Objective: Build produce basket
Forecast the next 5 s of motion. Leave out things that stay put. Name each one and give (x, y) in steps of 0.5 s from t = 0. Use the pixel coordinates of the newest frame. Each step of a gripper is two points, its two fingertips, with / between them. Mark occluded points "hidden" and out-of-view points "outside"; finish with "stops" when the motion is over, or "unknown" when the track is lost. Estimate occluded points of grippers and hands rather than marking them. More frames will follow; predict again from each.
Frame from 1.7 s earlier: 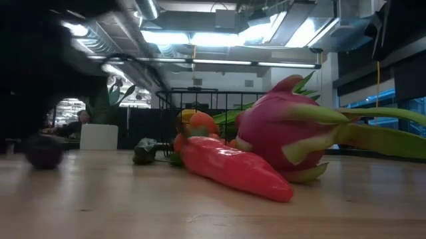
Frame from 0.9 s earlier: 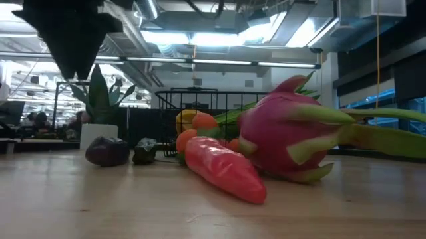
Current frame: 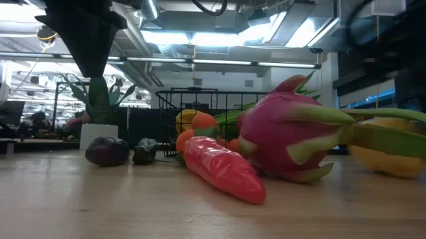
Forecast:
yellow pear: (390, 147) hidden hidden (317, 153) (322, 152) stops
robot's right gripper: outside (352, 125)/(356, 125) (275, 113)/(281, 116) (314, 158)/(321, 157) (359, 152)/(363, 147) (358, 152)/(360, 147) (387, 169)/(384, 164) (339, 111)/(339, 114) (358, 152)/(358, 152) (345, 159)/(347, 160) (346, 170)/(347, 169)

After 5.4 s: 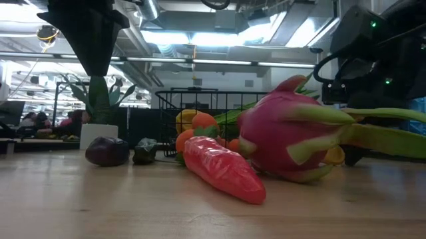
yellow pear: (323, 151) (326, 152) (276, 81) (237, 36) (241, 95) (242, 118) stops
robot's left gripper: (106, 75)/(98, 75) (106, 75)/(98, 75) (106, 75)/(98, 75) (106, 75)/(98, 75) (106, 75)/(98, 75) (106, 75)/(99, 75) (126, 68)/(120, 66) (131, 89)/(132, 88) (116, 115)/(123, 115) (105, 133)/(122, 135) (101, 149)/(119, 151)
robot's right gripper: (345, 170)/(346, 169) (352, 171)/(352, 171) (330, 92)/(330, 92) (258, 48)/(258, 48) (243, 74)/(245, 76) (250, 49)/(250, 59) (328, 67)/(322, 77) (331, 63)/(326, 71) (333, 61)/(327, 69) (329, 62)/(323, 69) (330, 63)/(323, 70)

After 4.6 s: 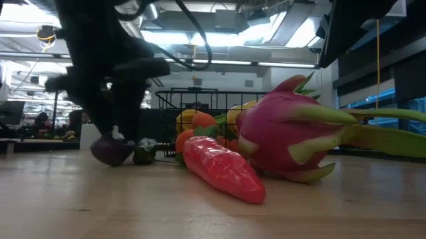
purple eggplant: (112, 150) (100, 152) (94, 153) (89, 154) (80, 153) (93, 100) (165, 8) (194, 49) (193, 112) (192, 124) (192, 124)
yellow pear: (242, 118) (242, 118) (242, 118) (242, 118) (242, 118) (242, 118) (242, 118) (242, 118) (248, 126) stops
dark green cucumber: (144, 151) (152, 151) (155, 151) (162, 151) stops
robot's left gripper: (109, 139)/(126, 141) (91, 152)/(109, 154) (68, 162)/(84, 166) (72, 162)/(91, 165) (62, 169)/(82, 175) (59, 132)/(68, 130) (182, 14)/(187, 10) (196, 63)/(199, 63) (196, 65)/(202, 64) (170, 75)/(167, 67) (157, 115)/(136, 124)
robot's right gripper: (329, 63)/(323, 70) (330, 63)/(324, 70) (330, 63)/(323, 70) (330, 63)/(323, 70) (331, 67)/(324, 73) (333, 71)/(327, 77) (332, 70)/(326, 76) (335, 69)/(329, 76) stops

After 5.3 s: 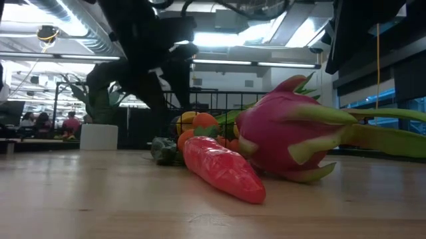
dark green cucumber: (164, 151) (159, 151) (148, 153) (130, 144) (145, 93) (193, 61) (194, 104) (192, 116) (192, 116) (192, 116) hidden
red-orange carrot with green leaves: (222, 169) (222, 169) (222, 169) (222, 169) (223, 169) (224, 169) (223, 169) (223, 169) (223, 169) (224, 170) (231, 173)
robot's left gripper: (190, 107)/(172, 119) (180, 146)/(157, 157) (169, 155)/(149, 166) (144, 160)/(137, 164) (158, 76)/(156, 77) (215, 51)/(215, 52) (216, 60)/(215, 64) (207, 64)/(210, 62) (201, 105)/(202, 109) (195, 122)/(195, 128) (187, 161)/(186, 170)
robot's right gripper: (336, 69)/(330, 76) (338, 71)/(333, 78) (338, 71)/(332, 78) (338, 71)/(332, 78) (339, 72)/(333, 78) (339, 72)/(333, 78) (339, 72)/(333, 78) (339, 72)/(333, 79) (398, 72)/(388, 80) (403, 69)/(391, 77) (402, 68)/(390, 76)

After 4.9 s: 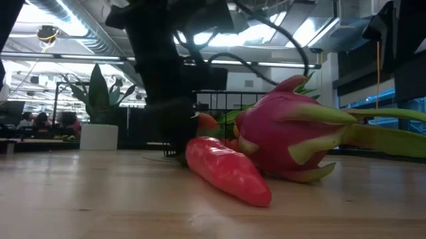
red-orange carrot with green leaves: (226, 171) (236, 174) (235, 173) (235, 173) (236, 173) (229, 172) (222, 170) stops
cluster of small oranges: (201, 133) (207, 134) (206, 134) (207, 134) (207, 133) (204, 125) (201, 117) (197, 110) (193, 102) stops
robot's left gripper: (189, 157)/(188, 166) (191, 129)/(191, 131) (196, 115)/(198, 117) (204, 119)/(209, 123) (212, 138)/(220, 143) (206, 158)/(212, 164) (206, 138)/(210, 140) (222, 40)/(225, 36) (217, 65)/(223, 65) (213, 69)/(215, 58) (192, 71)/(169, 63)
robot's right gripper: (402, 68)/(390, 76) (402, 68)/(390, 76) (401, 66)/(389, 75) (393, 67)/(382, 75) (401, 64)/(389, 73) stops

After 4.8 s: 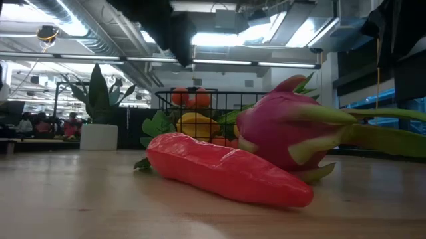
red-orange carrot with green leaves: (220, 170) (220, 170) (194, 170) (169, 170) (142, 150) (145, 67) (209, 37) (226, 56) (226, 60) (223, 63) (221, 64)
robot's left gripper: (188, 66)/(173, 51) (221, 91)/(200, 85) (203, 148)/(172, 155) (164, 171)/(127, 179) (158, 175)/(143, 178) (140, 71)/(134, 67) (219, 44)/(221, 44) (241, 60)/(244, 58) (238, 63)/(241, 62) (235, 68)/(239, 67) (234, 68)/(238, 67)

